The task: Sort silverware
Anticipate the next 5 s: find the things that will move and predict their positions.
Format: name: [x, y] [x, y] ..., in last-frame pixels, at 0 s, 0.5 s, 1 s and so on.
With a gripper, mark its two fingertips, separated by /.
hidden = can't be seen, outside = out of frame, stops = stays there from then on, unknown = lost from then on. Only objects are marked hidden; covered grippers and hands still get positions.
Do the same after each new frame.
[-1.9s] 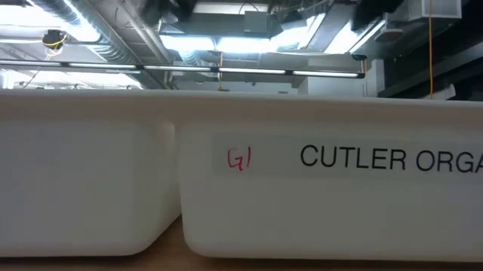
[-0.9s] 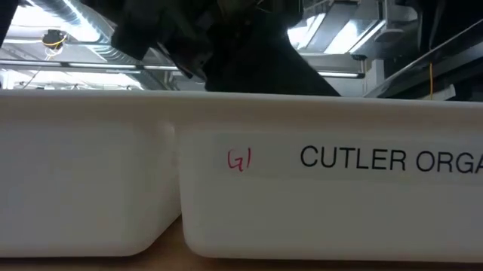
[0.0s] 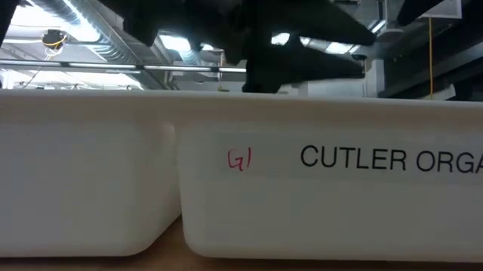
left gripper: [365, 73]/[376, 38] [321, 17]/[326, 0] [246, 32]/[249, 23] [219, 56]/[223, 53] [209, 78]/[214, 74] [205, 87]/[211, 83] [207, 87]/[212, 83] [208, 87]/[213, 83] [208, 87]/[213, 83] [208, 87]/[213, 83] [187, 100]/[193, 97]
right gripper: [397, 23]/[404, 24] [398, 41]/[403, 39] [391, 84]/[401, 84] [392, 122]/[405, 122] [379, 139]/[392, 139] [372, 150]/[384, 150] [370, 157]/[380, 157] [369, 163]/[374, 163] [371, 163]/[374, 163] [359, 147]/[362, 147] [333, 125]/[337, 126]

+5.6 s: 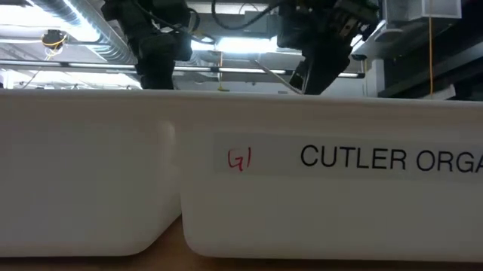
left gripper: [162, 115]/[169, 113] [163, 115]/[170, 113] [164, 115]/[172, 112] [166, 122]/[175, 120] [169, 136]/[180, 134] [175, 154]/[189, 153] [179, 160]/[194, 158] [180, 160]/[195, 159] [181, 167]/[196, 165] [181, 168]/[196, 166] [183, 164]/[199, 162]
right gripper: [302, 99]/[306, 101] [310, 119]/[315, 120] [318, 139]/[323, 140] [318, 134]/[325, 134] [314, 112]/[323, 112] [330, 95]/[337, 95] [332, 96]/[338, 96] [326, 105]/[333, 105] stops

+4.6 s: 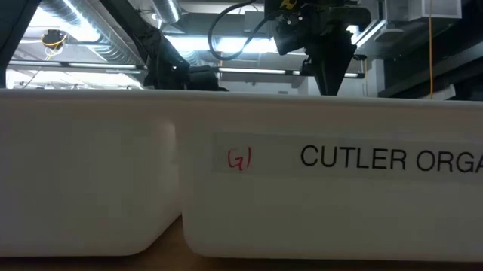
left gripper: [181, 168]/[196, 166] [184, 163]/[199, 161] [182, 164]/[197, 162] [179, 162]/[195, 161] [178, 166]/[193, 164] [177, 167]/[192, 166] [178, 169]/[193, 167] [180, 171]/[191, 169] [182, 172]/[188, 171] [184, 169]/[187, 167] [189, 153]/[192, 151]

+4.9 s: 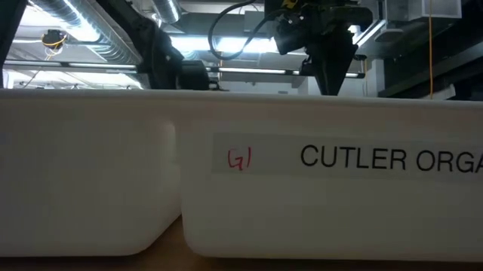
silver fork: hidden hidden [244, 100] [284, 78] [306, 115] hidden hidden hidden hidden hidden hidden
left gripper: [186, 160]/[189, 158] [206, 130]/[210, 128] [247, 98]/[251, 94] [292, 73]/[297, 67] [308, 114]/[312, 109] [303, 119]/[317, 110] [272, 110]/[282, 103] [220, 90]/[227, 84] [204, 83]/[210, 77] stops
right gripper: [326, 105]/[333, 105] [332, 87]/[338, 87] [330, 77]/[335, 77] [326, 83]/[331, 83] [319, 87]/[324, 87] [316, 95]/[321, 95] [287, 102]/[294, 103] [277, 125]/[287, 126] [265, 141]/[277, 142] [259, 154]/[271, 155] [259, 160]/[270, 161]

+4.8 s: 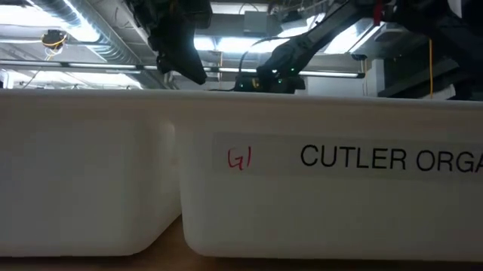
right gripper: [258, 160]/[270, 161] [260, 160]/[270, 161] [257, 153]/[267, 154] [257, 155]/[268, 156] [257, 158]/[267, 159] [258, 160]/[265, 161] [259, 160]/[264, 161] [260, 160]/[263, 161] [257, 146]/[260, 147] [254, 120]/[257, 120] [255, 112]/[258, 113]

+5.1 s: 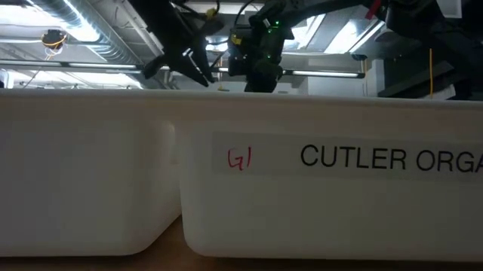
silver spoon: hidden hidden hidden hidden hidden hidden hidden hidden [277, 83] [291, 62] [296, 65]
left gripper: [208, 87]/[214, 82] [218, 94]/[226, 89] [228, 101]/[237, 95] [239, 108]/[248, 102] [243, 119]/[252, 113] [247, 128]/[256, 123] [250, 127]/[255, 123] [263, 113]/[267, 109] [287, 85]/[292, 80] [301, 69]/[307, 63] [306, 77]/[313, 71]
right gripper: [255, 112]/[258, 113] [255, 112]/[258, 113] [255, 112]/[258, 113] [255, 112]/[258, 113] [255, 112]/[258, 113] [255, 112]/[258, 113] [253, 109]/[260, 110] [261, 92]/[269, 93] [275, 69]/[281, 69] outside outside

